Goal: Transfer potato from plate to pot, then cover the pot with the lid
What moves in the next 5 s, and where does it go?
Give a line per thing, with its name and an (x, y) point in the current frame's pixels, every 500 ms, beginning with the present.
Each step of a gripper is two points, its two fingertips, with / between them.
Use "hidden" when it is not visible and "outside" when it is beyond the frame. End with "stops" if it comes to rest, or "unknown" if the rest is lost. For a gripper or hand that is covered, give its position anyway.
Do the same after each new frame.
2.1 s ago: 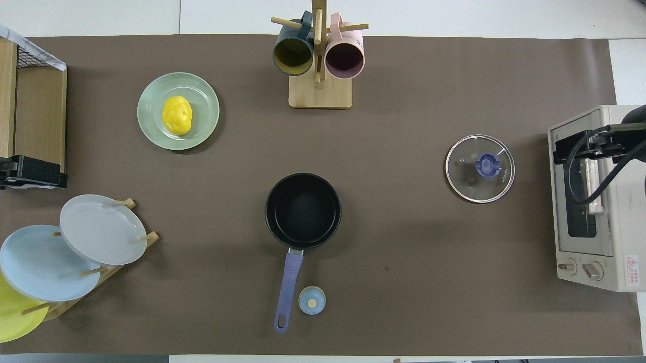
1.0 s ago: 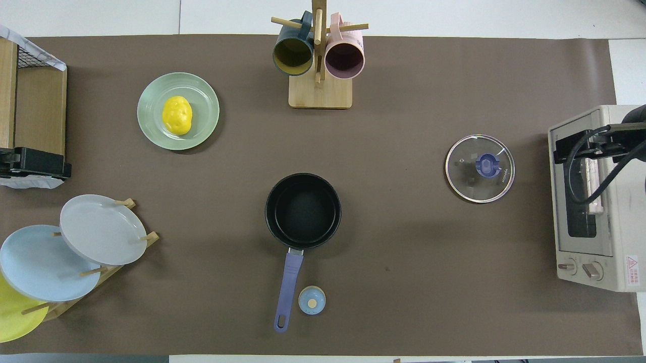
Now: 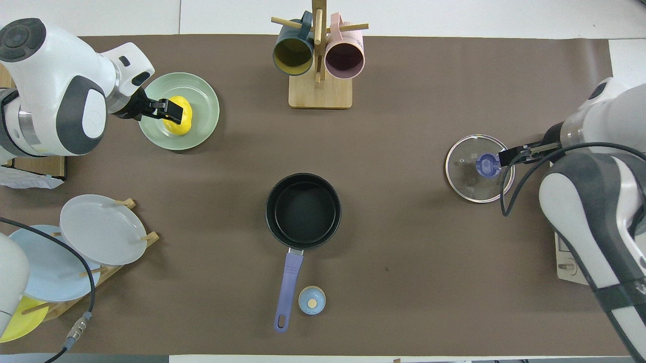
yellow potato: (178, 115) (178, 115) (178, 115) (178, 115) (177, 114) (177, 112) (219, 145) (287, 199) (298, 212) (302, 218) (302, 218)
glass lid with blue knob: (479, 168) (479, 168) (479, 168) (479, 168) (479, 168) (479, 169) (475, 172) (456, 164) (410, 165) (382, 175) (384, 174)
robot's left gripper: (177, 118)/(141, 115) (186, 115)/(150, 111) (192, 114)/(158, 110) (192, 111)/(158, 106) (190, 111)/(162, 108) (182, 100)/(158, 99) (236, 137)/(205, 139) (300, 192)/(272, 193) (308, 204)/(283, 204) (314, 212)/(290, 211) (312, 211)/(289, 210)
robot's right gripper: (544, 152)/(501, 160) (498, 153)/(461, 163) (502, 153)/(468, 165) (501, 152)/(468, 166) (501, 154)/(470, 169) (496, 159)/(466, 171) (490, 163)/(468, 172) (473, 151)/(449, 160) (423, 156)/(396, 162) (397, 167)/(370, 172) (399, 166)/(371, 171)

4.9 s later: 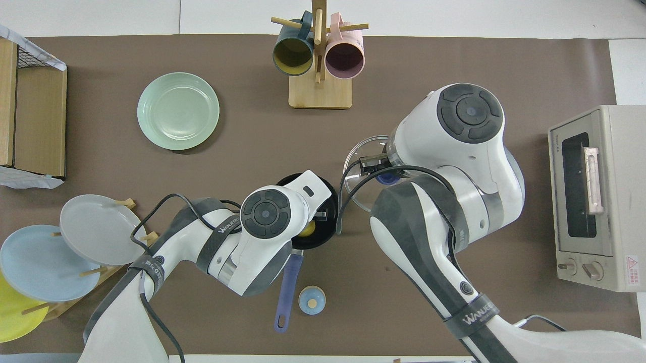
glass lid with blue knob: (384, 174) (384, 174) (365, 179) (319, 199) hidden hidden hidden (302, 210) stops
robot's left gripper: (313, 211)/(289, 211) (318, 209)/(284, 207) (286, 180)/(244, 181) (145, 142)/(96, 145) (74, 164)/(21, 163) (72, 180)/(18, 177) (80, 188)/(27, 186) (51, 164)/outside (61, 166)/(5, 170) (58, 168)/(2, 170) (66, 169)/(10, 169)
robot's right gripper: (399, 166)/(371, 171) (399, 166)/(371, 171) (381, 171)/(353, 176) (323, 200)/(294, 205) (311, 204)/(284, 208) (314, 204)/(287, 208) (314, 204)/(287, 208) (332, 191)/(290, 195) (405, 144)/(357, 147) (550, 147)/(493, 147) (570, 161)/(514, 160)

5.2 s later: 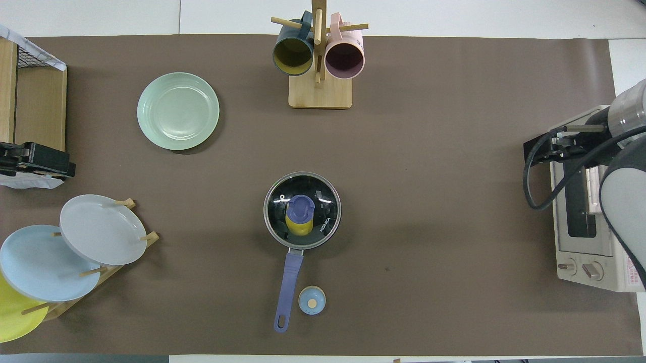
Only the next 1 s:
robot's right gripper: (585, 162)/(529, 161) (594, 169)/(539, 167) (607, 166)/(551, 165)

